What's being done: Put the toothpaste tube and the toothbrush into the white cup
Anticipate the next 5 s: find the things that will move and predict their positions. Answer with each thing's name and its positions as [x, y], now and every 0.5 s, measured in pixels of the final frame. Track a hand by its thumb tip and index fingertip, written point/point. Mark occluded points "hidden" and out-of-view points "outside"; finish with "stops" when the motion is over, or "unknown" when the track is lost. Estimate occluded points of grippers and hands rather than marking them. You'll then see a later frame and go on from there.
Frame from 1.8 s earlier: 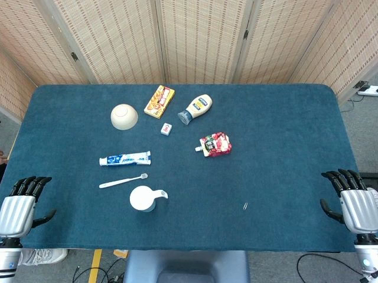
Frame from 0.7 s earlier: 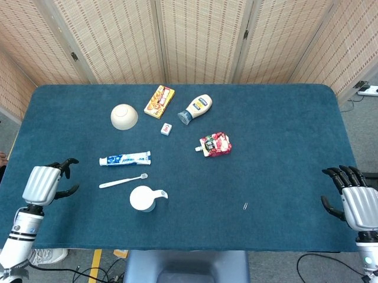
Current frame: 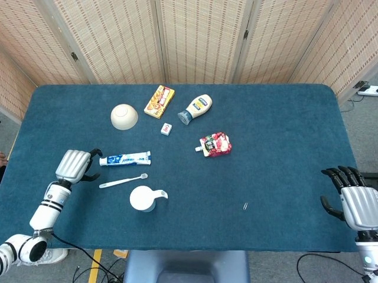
blue and white toothpaste tube: [126, 159] [126, 159] [126, 159] [126, 161] [127, 163] [126, 160] [118, 154] [126, 154] [137, 172] [139, 185] [140, 193]
left robot hand: [99, 174]/[102, 156] [113, 170]/[117, 150] [124, 169]/[130, 149] [130, 172]/[136, 155] [132, 172]/[137, 158] [133, 166]/[135, 154] [127, 159]/[127, 146] [127, 160]/[124, 142] [135, 180]/[137, 162] [136, 193]/[141, 175] [137, 202]/[142, 184]
right robot hand: [321, 196]/[321, 171] [323, 196]/[322, 171] [325, 197]/[324, 172] [327, 198]/[327, 173] [328, 198]/[329, 174] [329, 199]/[329, 174] [327, 198]/[327, 172] stops

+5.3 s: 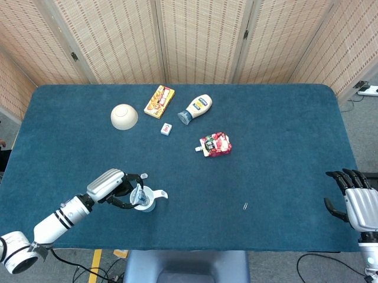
white toothbrush: [123, 181] [123, 181] [123, 181] [123, 181] [123, 181] [123, 181] [123, 181] [123, 181] [123, 181] [123, 181] [120, 173]
left robot hand: [138, 205]/[142, 188] [135, 206]/[141, 189] [132, 194]/[140, 175] [110, 169]/[115, 150] [104, 162]/[104, 152] [118, 174]/[118, 167] [127, 182]/[128, 174] [126, 184]/[126, 177] [126, 185]/[126, 178] [126, 185]/[126, 178] [125, 175]/[122, 169]
right robot hand: [325, 199]/[325, 173] [326, 198]/[327, 173] [326, 198]/[327, 173] [326, 198]/[327, 173] [325, 198]/[326, 173] [327, 199]/[327, 174] [328, 200]/[329, 175] [328, 200]/[329, 175] [329, 199]/[330, 174] [331, 195]/[333, 170] [330, 193]/[331, 167]

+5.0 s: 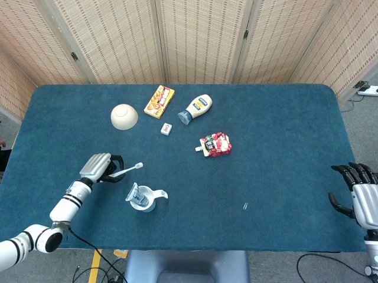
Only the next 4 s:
white toothbrush: [120, 173] [125, 171] [139, 172] [144, 170] [145, 176] [148, 188] [151, 196] stops
left robot hand: [125, 175]/[122, 169] [128, 173]/[125, 167] [141, 174]/[139, 168] [146, 172]/[144, 166] [147, 177]/[145, 170] [146, 179]/[149, 168] [139, 174]/[146, 159] [121, 163]/[125, 151] [105, 157]/[106, 147]

